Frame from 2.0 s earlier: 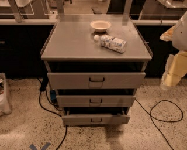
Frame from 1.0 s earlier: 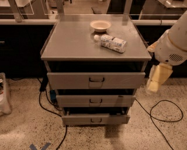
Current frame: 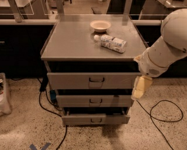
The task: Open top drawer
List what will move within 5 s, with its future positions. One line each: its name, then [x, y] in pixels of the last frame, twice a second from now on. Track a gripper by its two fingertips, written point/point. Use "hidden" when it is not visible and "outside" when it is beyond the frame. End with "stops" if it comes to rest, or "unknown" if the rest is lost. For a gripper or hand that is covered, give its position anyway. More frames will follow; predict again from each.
robot gripper with yellow fingers: [134, 59]/[134, 99] [127, 63]/[127, 100] [122, 64]/[121, 100] [118, 65]/[118, 100] [114, 69]/[115, 103] [112, 71]/[113, 103] [113, 72]/[112, 103] [114, 72]/[113, 103] [113, 71]/[112, 100] [111, 73]/[110, 98] [110, 74]/[109, 97]

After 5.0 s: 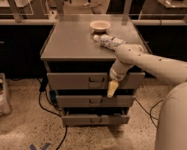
gray drawer with black handle: [96, 73] [97, 73] [97, 75] [96, 76] [97, 76] [97, 78] [97, 85] [97, 85] [97, 85] [97, 88] [97, 88]
robot gripper with yellow fingers: [110, 74]/[109, 97] [111, 73]/[111, 97] [113, 73]/[115, 95] [115, 74]/[119, 94] [115, 74]/[119, 96] [115, 76]/[119, 97] [116, 79]/[121, 99] [115, 83]/[120, 104] [115, 86]/[120, 110] [120, 88]/[127, 115] [116, 88]/[123, 113]

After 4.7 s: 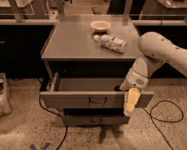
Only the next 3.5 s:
gray drawer with black handle: [97, 88] [97, 88] [97, 88] [97, 94] [97, 96] [97, 97] [97, 99] [97, 101]
robot gripper with yellow fingers: [120, 88]/[127, 115] [114, 88]/[121, 112] [112, 91]/[119, 113] [117, 94]/[124, 114] [117, 98]/[124, 116] [116, 101]/[123, 119] [119, 105]/[128, 123] [125, 109]/[135, 131]

